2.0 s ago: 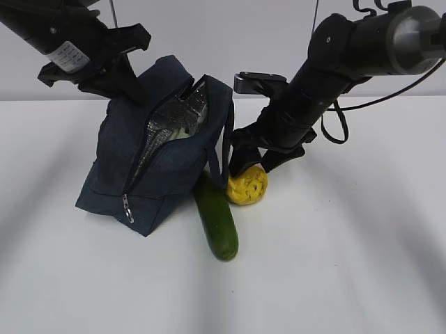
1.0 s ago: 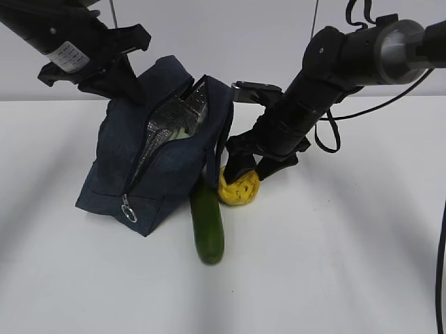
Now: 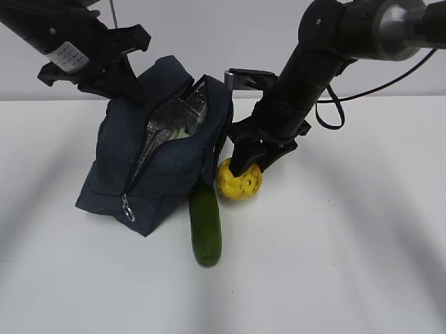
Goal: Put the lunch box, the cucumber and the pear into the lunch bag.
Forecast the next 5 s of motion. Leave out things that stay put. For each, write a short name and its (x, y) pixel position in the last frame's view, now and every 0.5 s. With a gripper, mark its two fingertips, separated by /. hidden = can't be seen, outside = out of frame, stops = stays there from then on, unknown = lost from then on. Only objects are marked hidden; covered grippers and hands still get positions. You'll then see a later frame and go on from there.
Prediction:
yellow pear: (239, 179) (252, 160) (245, 124) (219, 94) (198, 80) (193, 104) (206, 128) (195, 123) (178, 117) (166, 112) (161, 111)
navy lunch bag: (156, 147) (148, 148) (149, 148) (154, 148) (155, 148) (154, 148) (157, 149) (150, 147) (141, 147) (133, 148) (130, 148)
robot's left gripper: (142, 102)/(142, 102) (132, 106)/(132, 106) (131, 105)/(131, 105) (150, 98)/(150, 98) (150, 98)/(150, 98) (146, 97)/(146, 97) (145, 97)/(145, 97) (123, 93)/(123, 93) (112, 99)/(112, 99) (98, 101)/(98, 101) (98, 100)/(98, 100)
robot's right gripper: (236, 172)/(255, 168) (248, 154)/(267, 148) (248, 122)/(269, 117) (216, 80)/(238, 82) (200, 65)/(222, 70) (190, 92)/(212, 96) (187, 92)/(214, 96) (225, 85)/(254, 82) (220, 98)/(250, 98) (209, 149)/(239, 147) (192, 196)/(222, 190)

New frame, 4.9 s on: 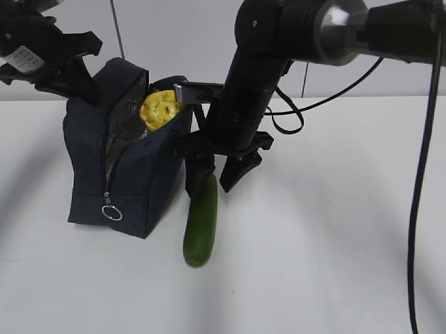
yellow pear: (162, 111) (157, 112) (129, 141) (126, 145) (125, 147) (126, 146) (128, 146) (126, 145) stops
green cucumber: (201, 219) (201, 219) (201, 219) (201, 218) (203, 218) (208, 218) (216, 218) (225, 181) (233, 144) (234, 125) (240, 147)
robot's right gripper: (192, 190)/(223, 185) (185, 210)/(217, 203) (185, 213)/(217, 204) (179, 207)/(211, 198) (184, 212)/(216, 203) (185, 221)/(217, 212) (201, 221)/(224, 211) (211, 177)/(232, 166) (216, 146)/(239, 134) (214, 122)/(238, 111) (220, 145)/(244, 133)

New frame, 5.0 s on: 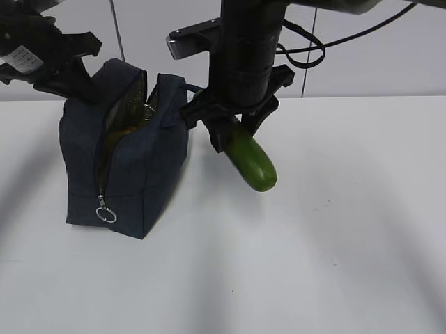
green cucumber: (240, 147) (235, 145) (224, 133) (226, 147) (225, 162) (213, 165) (176, 147) (145, 118) (130, 88) (128, 80) (129, 98)
robot's right gripper: (220, 145)/(244, 133) (223, 147)/(247, 135) (198, 124)/(224, 115) (197, 137)/(223, 128) (211, 155)/(239, 146) (188, 153)/(217, 146) (160, 137)/(190, 134) (125, 108)/(156, 112) (112, 59)/(143, 70) (116, 69)/(144, 81) (117, 101)/(145, 111)

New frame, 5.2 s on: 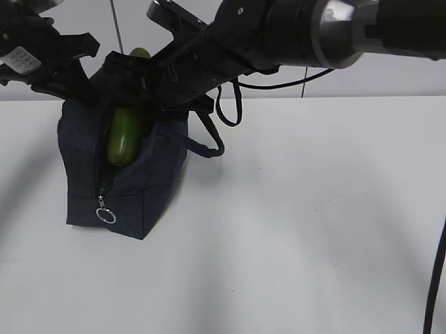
green cucumber: (129, 108) (128, 118) (127, 127) (127, 135) (128, 137) (129, 138) (129, 140) (136, 140) (163, 140) (187, 143) (184, 146)
navy lunch bag: (124, 150) (124, 149) (123, 149) (123, 149) (123, 149) (124, 150) (124, 150) (132, 150) (158, 153) (182, 159) (181, 163)
robot's left gripper: (95, 102)/(95, 102) (95, 102)/(95, 102) (93, 103)/(93, 103) (93, 103)/(93, 103) (93, 103)/(93, 103) (93, 103)/(93, 103) (93, 103)/(93, 103) (102, 99)/(102, 99) (143, 102)/(143, 102) (160, 106)/(160, 106) (164, 104)/(164, 104)
robot's right gripper: (115, 102)/(146, 114) (108, 91)/(147, 103) (144, 90)/(183, 90) (154, 110)/(188, 110) (153, 121)/(180, 121) (147, 123)/(172, 124) (148, 135)/(163, 136) (157, 123)/(160, 123) (181, 115)/(184, 114) (218, 119)/(221, 118) (206, 124)/(209, 123)

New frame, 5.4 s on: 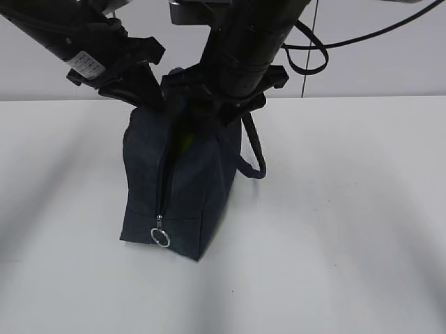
robot's left gripper: (163, 107)/(164, 107) (130, 111)/(146, 107) (102, 84)/(116, 82) (88, 140)/(101, 139) (108, 143)/(120, 144) (119, 148)/(130, 149) (138, 158)/(149, 159) (143, 160)/(148, 160) (145, 156)/(145, 156) (145, 154)/(145, 154) (147, 141)/(147, 141)
robot's right gripper: (191, 127)/(221, 121) (196, 109)/(234, 101) (215, 94)/(251, 83) (230, 91)/(266, 78) (235, 139)/(265, 128) (226, 192)/(253, 182) (201, 224)/(225, 211) (199, 233)/(224, 219) (172, 253)/(195, 234) (166, 279)/(182, 261) (153, 275)/(167, 256)

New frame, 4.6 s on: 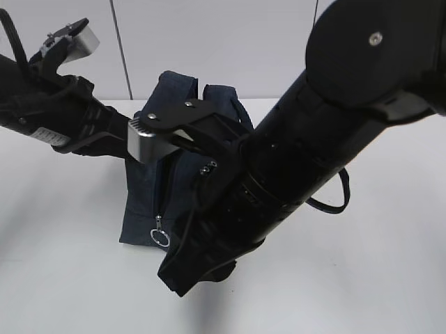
robot's left gripper: (145, 152)/(146, 152) (147, 141)/(147, 141) (148, 146)/(148, 146) stops
robot's right gripper: (166, 282)/(181, 264) (154, 281)/(168, 262) (166, 279)/(179, 261) (153, 279)/(164, 261) (166, 269)/(176, 252) (163, 259)/(174, 243) (168, 257)/(178, 242) (160, 248)/(170, 232) (148, 254)/(158, 238) (142, 257)/(152, 241) (148, 253)/(160, 239)

